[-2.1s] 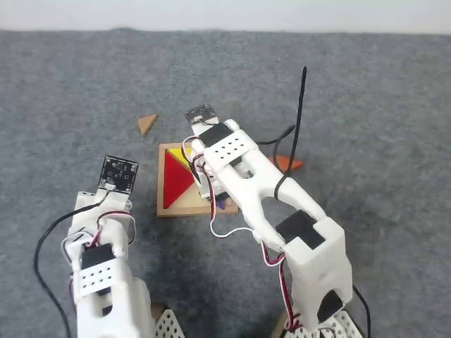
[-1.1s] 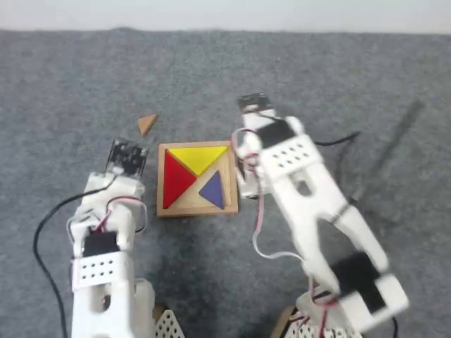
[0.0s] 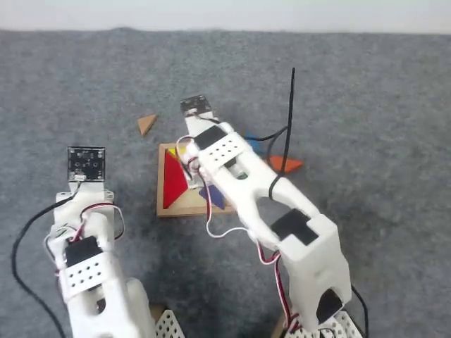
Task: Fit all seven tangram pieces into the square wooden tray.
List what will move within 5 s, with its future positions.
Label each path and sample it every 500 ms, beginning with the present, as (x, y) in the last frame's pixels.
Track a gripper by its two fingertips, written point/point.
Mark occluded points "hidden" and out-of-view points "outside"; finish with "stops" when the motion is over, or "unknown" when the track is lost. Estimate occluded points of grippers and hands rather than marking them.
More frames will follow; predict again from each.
purple triangle: (213, 190) (214, 191) (216, 192) (219, 194) (222, 197) (222, 205) stops
right gripper: (201, 186)/(218, 180) (198, 187)/(215, 182) (202, 190)/(218, 185) (207, 193)/(221, 188) (210, 195)/(224, 190) (214, 194)/(225, 190) (211, 179)/(225, 174) (226, 156)/(240, 150) (216, 201)/(231, 194) (209, 205)/(223, 198) (204, 204)/(220, 196)

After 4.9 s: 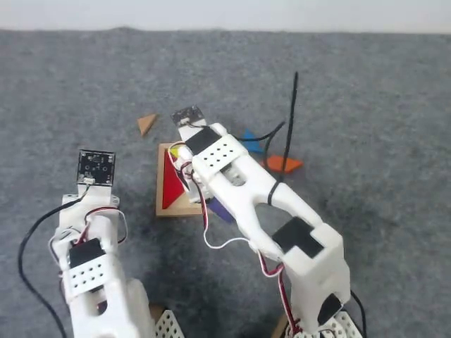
right gripper: (206, 203)/(223, 196) (193, 207)/(209, 199) (202, 202)/(218, 195) (205, 206)/(221, 199) (201, 197)/(217, 189) (207, 206)/(224, 195) (212, 213)/(229, 201) (214, 214)/(231, 202) (214, 213)/(230, 201) (213, 211)/(227, 200) (217, 209)/(231, 200)

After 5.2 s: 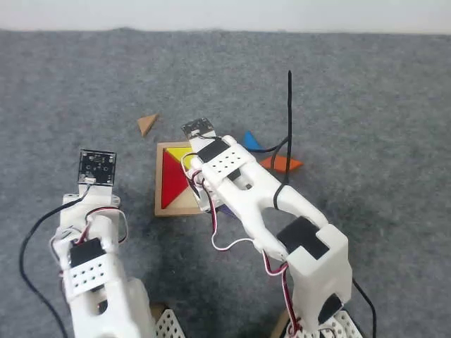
purple triangle: (229, 202) (225, 200) hidden (214, 196) (212, 194) (210, 191) (210, 192) stops
right gripper: (220, 208)/(234, 200) (216, 209)/(230, 197) (220, 206)/(220, 190) (220, 202)/(210, 188) (218, 199)/(206, 186) (216, 196)/(204, 183) (216, 197)/(203, 183) (221, 196)/(208, 181) (228, 185)/(219, 167) (203, 176)/(211, 161) (198, 187)/(210, 174)

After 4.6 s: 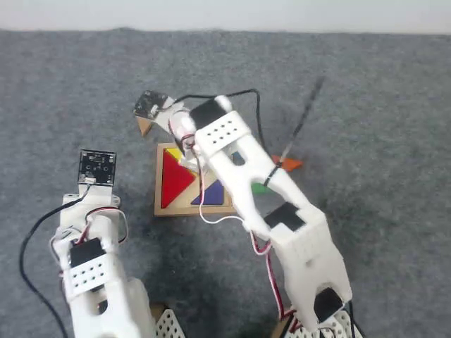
purple triangle: (211, 194) (211, 194) (220, 198) stops
left gripper: (95, 220)/(102, 220) (95, 220)/(102, 220) (95, 220)/(102, 220) (95, 220)/(102, 220) (99, 213)/(106, 214) (106, 182)/(119, 186) (121, 146)/(140, 155) (132, 125)/(153, 137) (135, 120)/(152, 131) (135, 120)/(149, 129) (141, 130)/(152, 138)
right gripper: (196, 174)/(208, 161) (199, 191)/(210, 177) (207, 197)/(216, 183) (204, 182)/(215, 168) (249, 199)/(262, 187) (265, 213)/(279, 201) (269, 218)/(283, 206) (269, 218)/(283, 206) (269, 218)/(283, 206) (269, 218)/(283, 206) (273, 215)/(287, 204)

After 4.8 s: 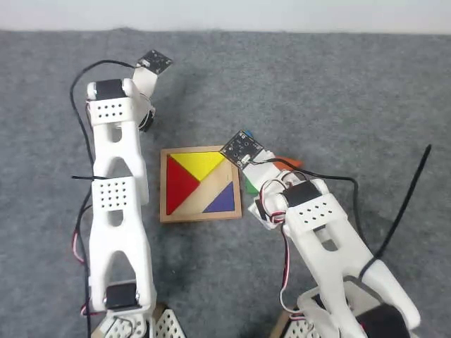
left gripper: (135, 120)/(147, 128) (149, 144)/(160, 153) (163, 167)/(173, 177) (182, 199)/(188, 212) (183, 202)/(191, 215) (184, 202)/(196, 217) (187, 204)/(201, 218) (188, 206)/(204, 218) (187, 206)/(203, 217) (183, 203)/(200, 214) (170, 214)/(186, 223)
right gripper: (269, 218)/(283, 206) (278, 211)/(293, 201) (287, 204)/(303, 196) (292, 200)/(309, 193) (292, 200)/(309, 193) (292, 200)/(309, 193) (292, 200)/(309, 193) (292, 200)/(309, 193) (292, 199)/(309, 192) (292, 199)/(309, 192) (284, 197)/(303, 190)

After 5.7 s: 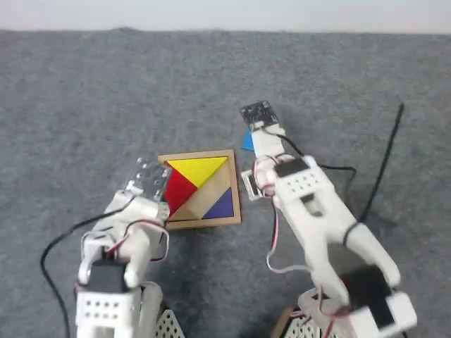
green square: hidden (258, 182) hidden (257, 183) (260, 184) (263, 185) (265, 186) hidden hidden hidden (201, 203)
left gripper: (134, 238)/(150, 244) (125, 248)/(142, 254) (125, 248)/(142, 254) (125, 248)/(141, 254) (125, 249)/(141, 254) (124, 250)/(141, 255) (121, 250)/(137, 254) (113, 250)/(130, 254) (112, 250)/(129, 253) (104, 250)/(121, 251) (104, 250)/(121, 251)
right gripper: (256, 192)/(283, 184) (249, 182)/(279, 180) (241, 186)/(270, 183) (244, 186)/(270, 182) (248, 187)/(272, 182) (251, 187)/(275, 181) (248, 189)/(271, 180) (232, 195)/(252, 182) (205, 209)/(221, 192) (199, 211)/(214, 193) (192, 199)/(209, 182)

